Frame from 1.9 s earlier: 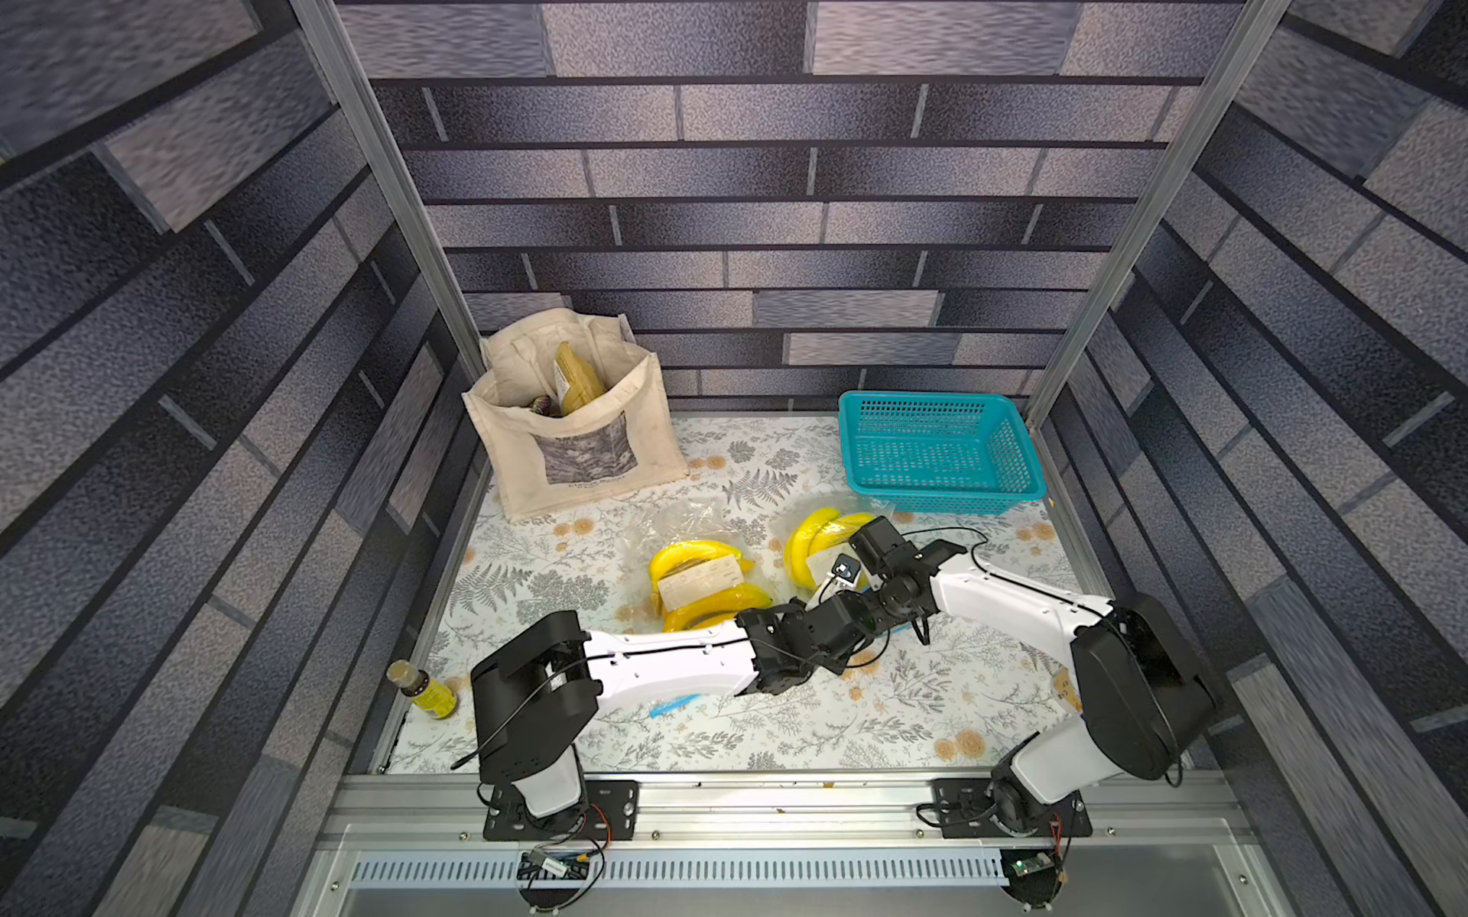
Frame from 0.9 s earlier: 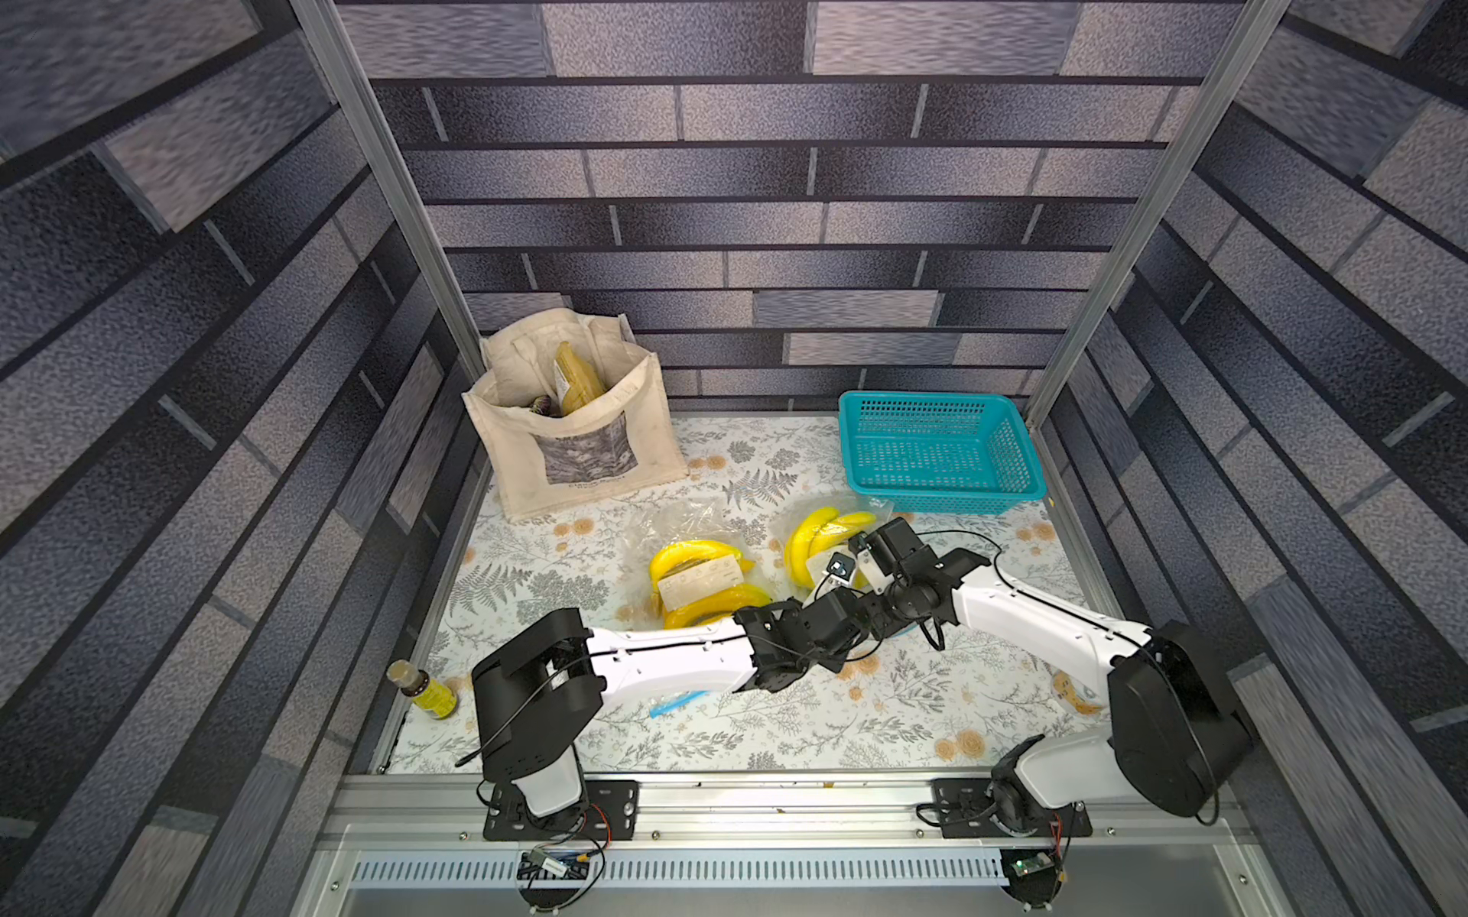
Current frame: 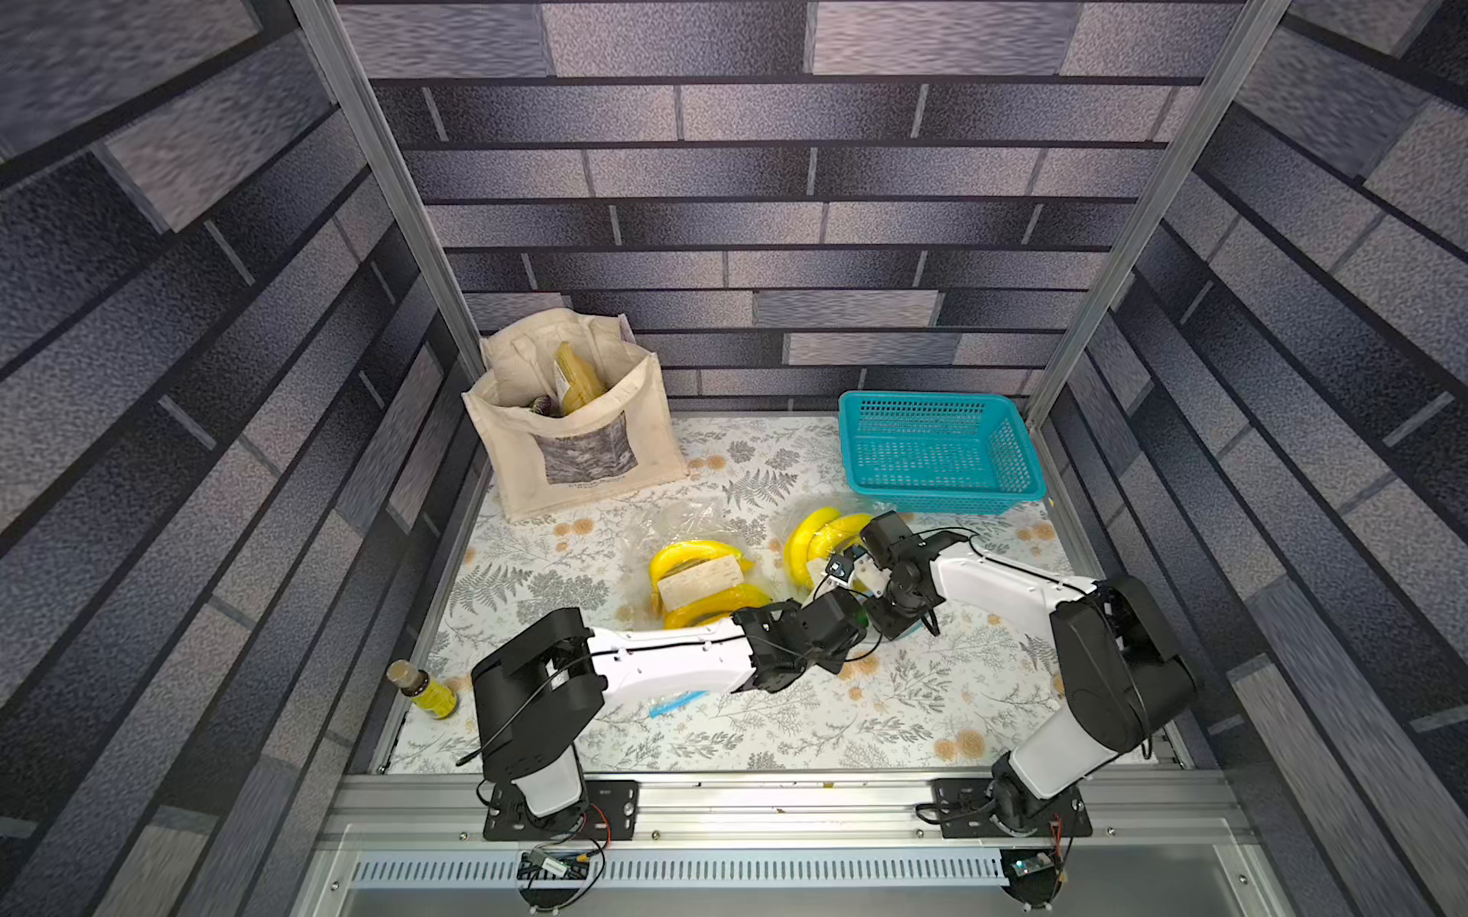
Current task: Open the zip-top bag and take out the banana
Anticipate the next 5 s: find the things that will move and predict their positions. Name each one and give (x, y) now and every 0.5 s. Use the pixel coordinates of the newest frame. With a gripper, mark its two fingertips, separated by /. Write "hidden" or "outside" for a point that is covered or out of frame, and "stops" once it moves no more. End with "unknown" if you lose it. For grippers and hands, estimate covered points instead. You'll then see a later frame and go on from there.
single yellow banana: (851, 582) (851, 582) (851, 582) (856, 578) (854, 589) (852, 601) (849, 607) (847, 609) (844, 612) (922, 695) (923, 728)
yellow banana bunch: (826, 543) (826, 543) (826, 541) (833, 534) (836, 534) (838, 534) (843, 533) (848, 530) stops
robot's left gripper: (831, 620)/(832, 620) (829, 622)/(829, 622) (831, 623)/(832, 623) (830, 622)/(831, 622) (827, 627)/(828, 627) (812, 617)/(813, 618) (797, 583)/(798, 583) stops
robot's right gripper: (879, 628)/(895, 615) (877, 625)/(895, 612) (878, 617)/(891, 608) (880, 615)/(886, 611) (869, 630)/(873, 627) (866, 638)/(868, 637) (859, 649)/(861, 648) (859, 648)/(861, 647) (868, 603)/(869, 601) (865, 580)/(867, 580) (887, 613)/(912, 605)

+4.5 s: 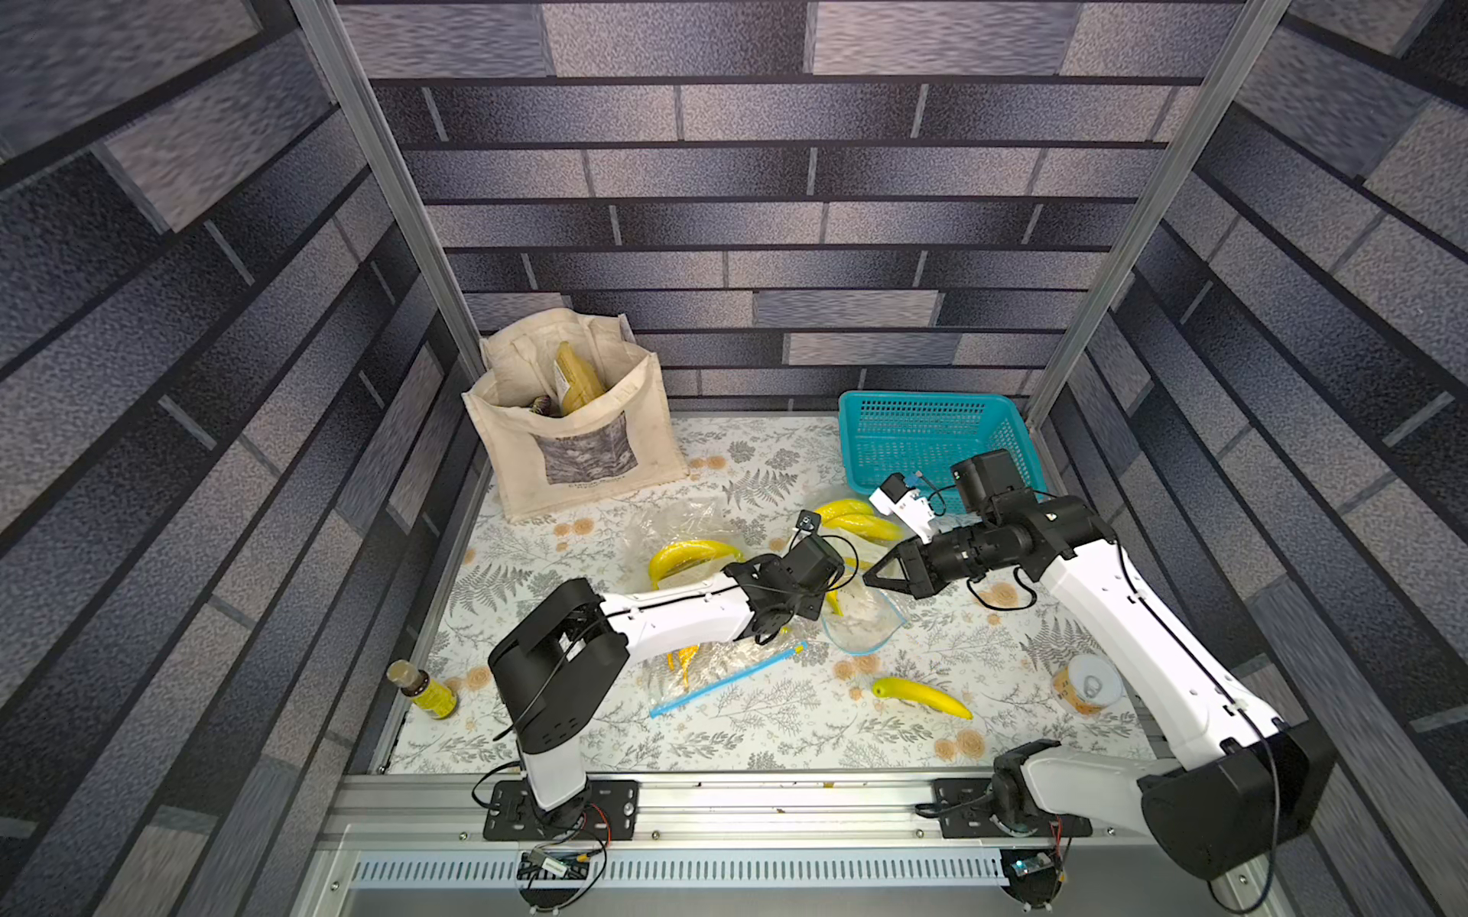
clear zip-top bag: (860, 573) (860, 573) (860, 573) (859, 572) (859, 572) (858, 571) (866, 573) (875, 575) (889, 574) stops
single yellow banana: (922, 695) (923, 728) (924, 750) (921, 734) (917, 718) (913, 702) (894, 568) (879, 461) stops
single yellow banana: (830, 587) (830, 587) (830, 587) (829, 586) (827, 585) (826, 585) (835, 590) (845, 593) (860, 593) stops
robot's left gripper: (801, 577)/(802, 577) (801, 576)/(802, 576) (798, 580)/(799, 580) (794, 577)/(795, 578) (785, 581)/(786, 582) (785, 573)/(786, 574) (799, 578)/(800, 578) (821, 585)/(823, 586) (839, 581)/(840, 582) (840, 570)/(842, 571) (852, 569)/(854, 570)
robot's right gripper: (865, 580)/(867, 580) (887, 613)/(912, 605) (914, 681)/(952, 709) (914, 718)/(948, 758) (906, 727)/(929, 754) (915, 668)/(929, 681) (944, 470)/(957, 481) (874, 441)/(886, 448) (885, 443)/(918, 460) (891, 562)/(925, 563) (884, 611)/(913, 610)

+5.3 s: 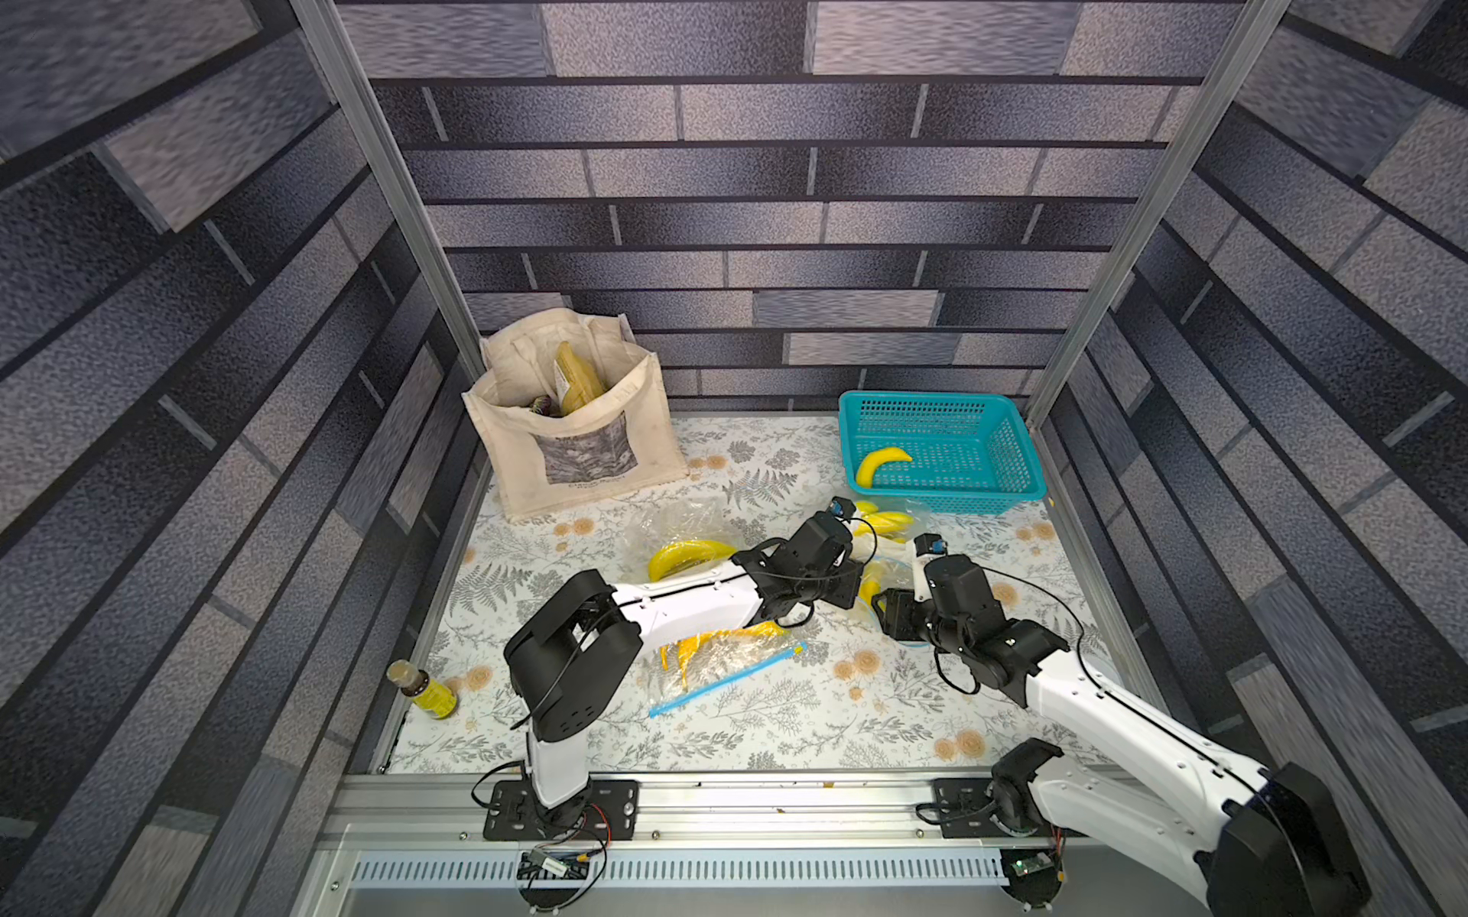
single yellow banana: (872, 587) (872, 583) (870, 580) (866, 584) (860, 597) (856, 600) (860, 548) (864, 497) (870, 458) (884, 465) (898, 472)
robot's left gripper: (855, 573)/(857, 574) (855, 573)/(857, 574) (851, 577)/(854, 578) (844, 576)/(847, 577) (837, 574)/(840, 575) (824, 566)/(827, 566) stops
robot's right gripper: (872, 601)/(898, 602) (863, 597)/(889, 595) (864, 608)/(880, 606) (861, 613)/(870, 612) (847, 624)/(855, 623) (850, 647)/(856, 645) (865, 649)/(869, 646) (887, 511)/(894, 509) (859, 455)/(866, 455) (868, 460)/(897, 464) (879, 588)/(902, 583)

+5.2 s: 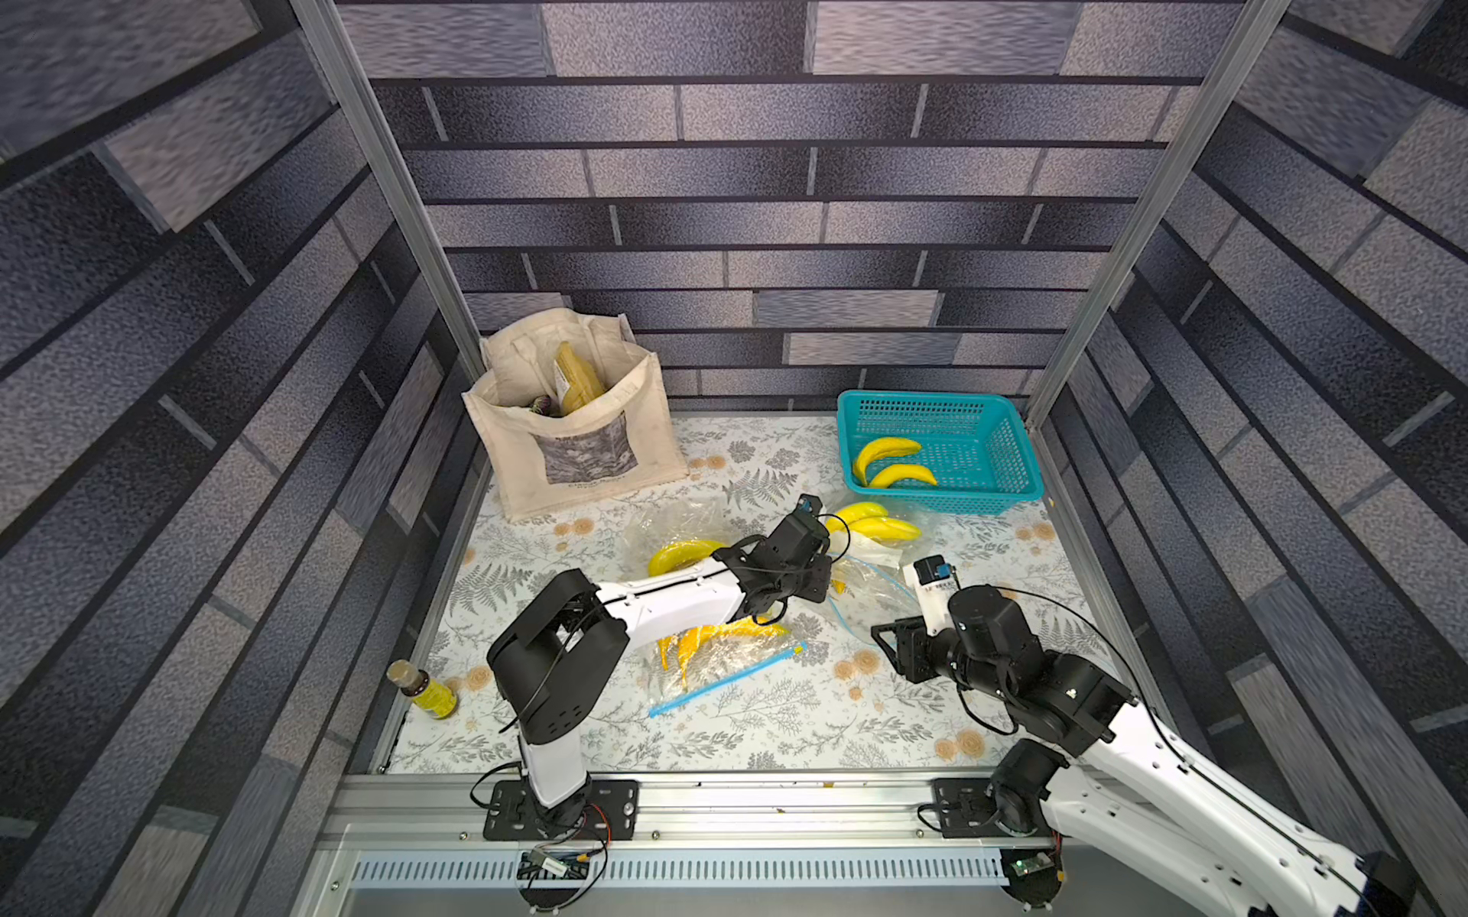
robot's left gripper: (817, 567)/(820, 568) (823, 579)/(826, 581) (813, 592)/(818, 593) (808, 588)/(813, 589) (814, 589)/(818, 591) (815, 593)/(819, 594) (825, 591)/(830, 593) (824, 594)/(829, 596) (827, 596)/(832, 598) (823, 592)/(828, 594) (787, 571)/(796, 574)
robot's right gripper: (872, 631)/(894, 625) (847, 624)/(877, 620) (834, 603)/(870, 602) (829, 614)/(863, 607) (854, 623)/(891, 619) (873, 619)/(909, 621) (860, 614)/(894, 616) (836, 593)/(869, 596) (824, 573)/(853, 575) stops

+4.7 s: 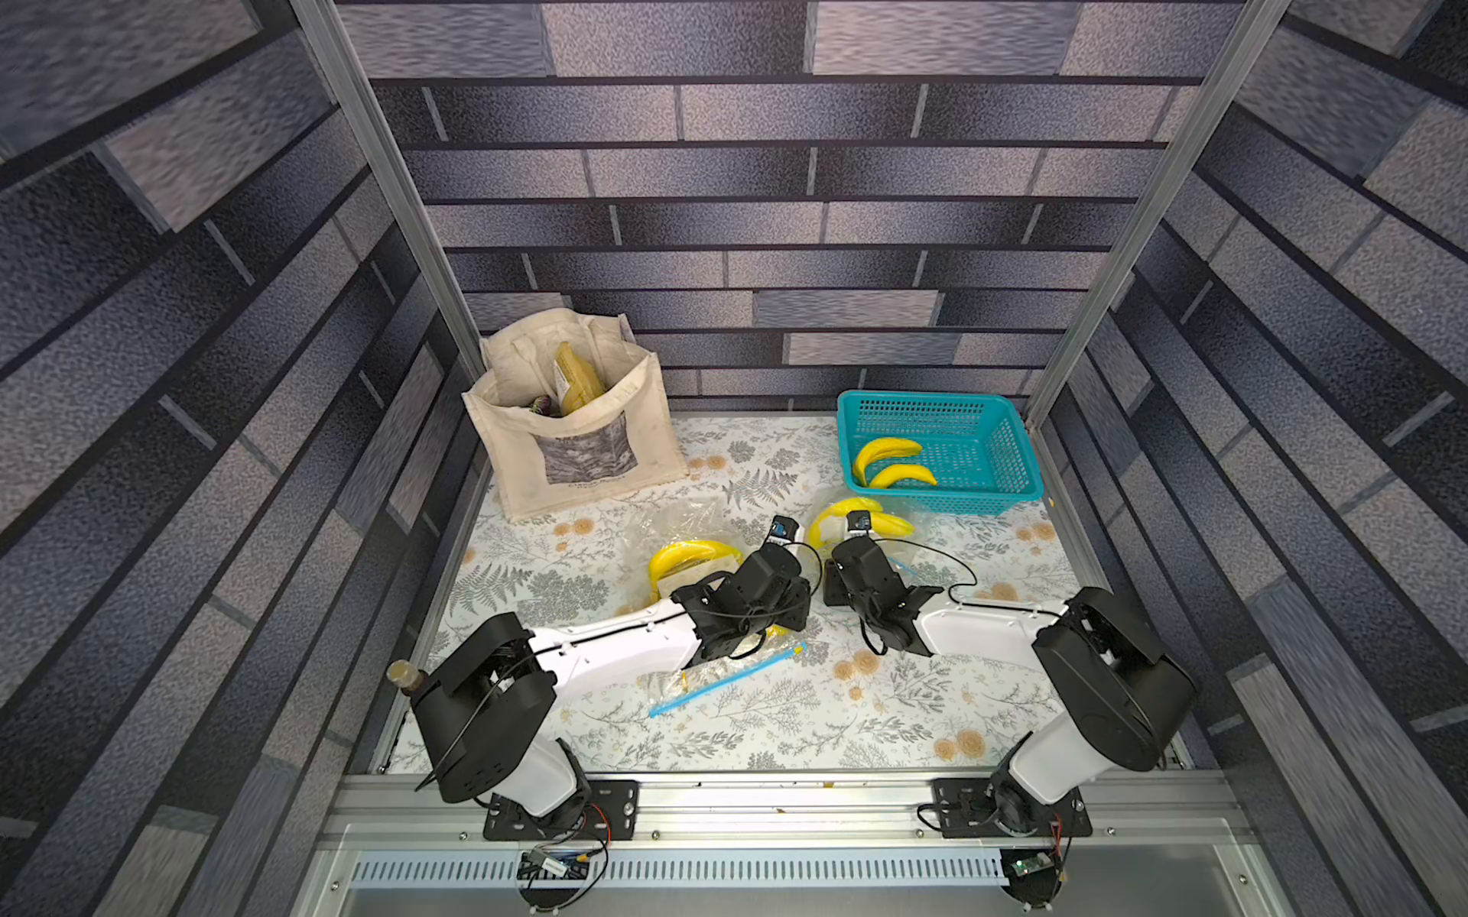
yellow banana bunch: (858, 525) (858, 525) (863, 525) (865, 526) (867, 532) (865, 548) (855, 580) (853, 591) (846, 580) (848, 563) (853, 544)
robot's left gripper: (798, 583)/(807, 586) (792, 577)/(802, 580) (798, 585)/(807, 589) (799, 586)/(811, 591) (808, 589)/(813, 592) (806, 591)/(807, 591) (810, 575)/(811, 576) (823, 565)/(824, 566) (833, 541)/(833, 541) (844, 529)/(845, 529) (783, 515)/(822, 520)
robot's right gripper: (827, 564)/(850, 564) (828, 568)/(850, 567) (820, 568)/(836, 567) (825, 574)/(837, 573) (828, 581)/(840, 580) (826, 595)/(837, 593) (838, 625)/(849, 621) (838, 636)/(847, 632) (828, 623)/(835, 619) (832, 602)/(839, 598) (837, 603)/(844, 597)

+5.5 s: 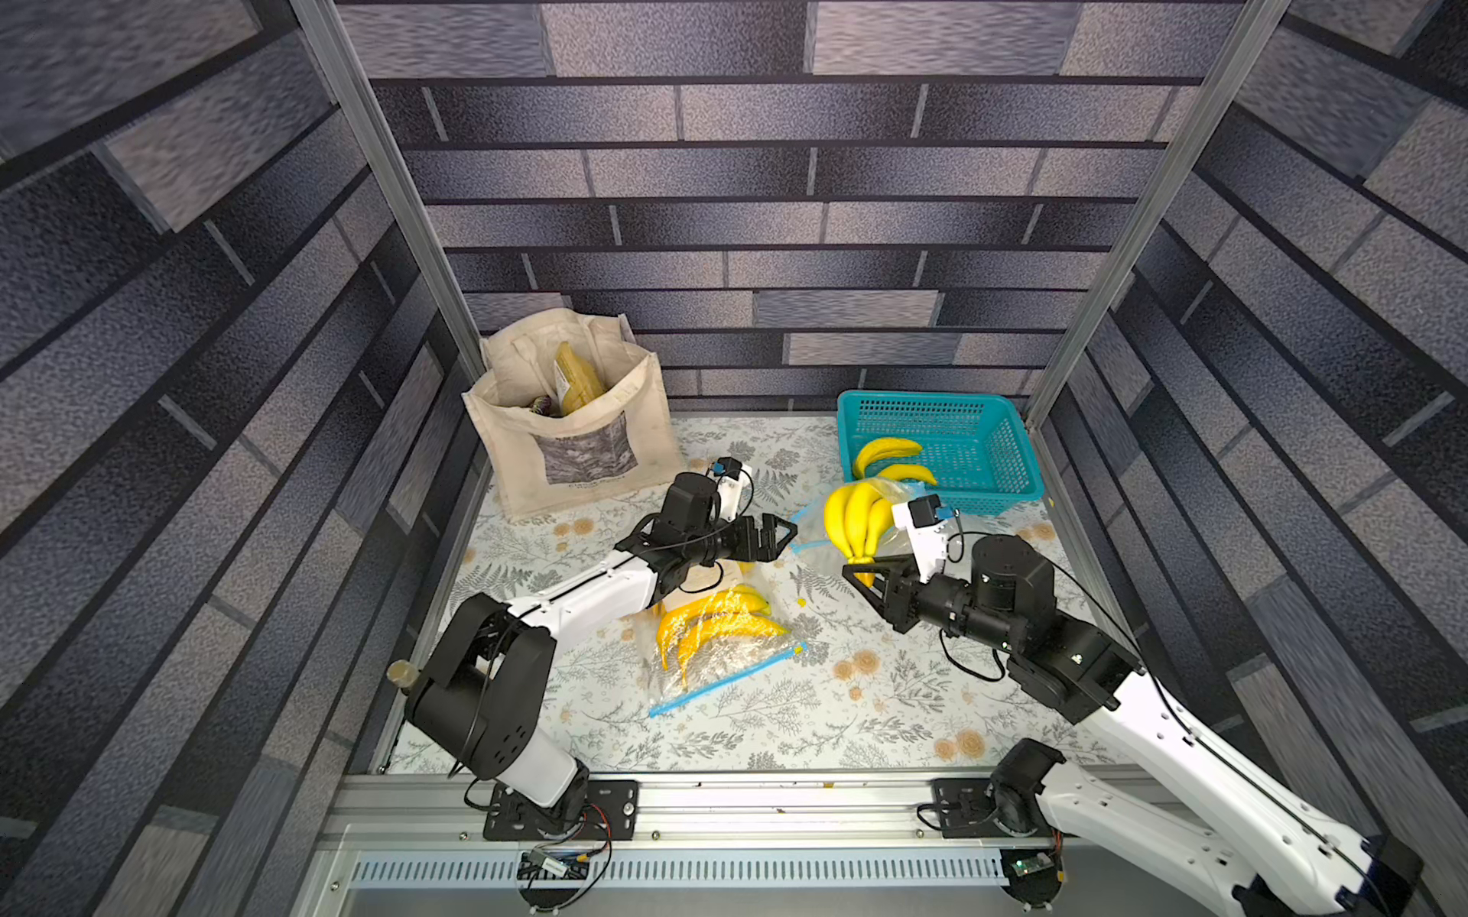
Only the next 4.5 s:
clear zip-top bag: (872, 525) (868, 520) (861, 509) (853, 510) (840, 518) (854, 534) (894, 555) (908, 566) (903, 569) (898, 572)
yellow banana bunch: (858, 525) (852, 525) (828, 509) (814, 508) (791, 502) (816, 479) (870, 445) (900, 435) (912, 441) (924, 448)
robot's left gripper: (751, 526)/(793, 529) (726, 519)/(771, 523) (745, 528)/(766, 530) (764, 520)/(765, 520) (768, 510)/(769, 510) (775, 508)/(776, 508) (814, 550)/(814, 550) (828, 552)/(829, 552) (825, 542)/(832, 544) (796, 515)/(846, 530)
robot's right gripper: (845, 567)/(854, 563) (844, 570)/(853, 566) (811, 549)/(817, 546) (798, 550)/(803, 548) (781, 558)/(782, 553) (827, 489)/(834, 483) (870, 461)/(880, 462) (876, 452)/(886, 453) (881, 463)/(917, 468) (909, 491)/(949, 498)

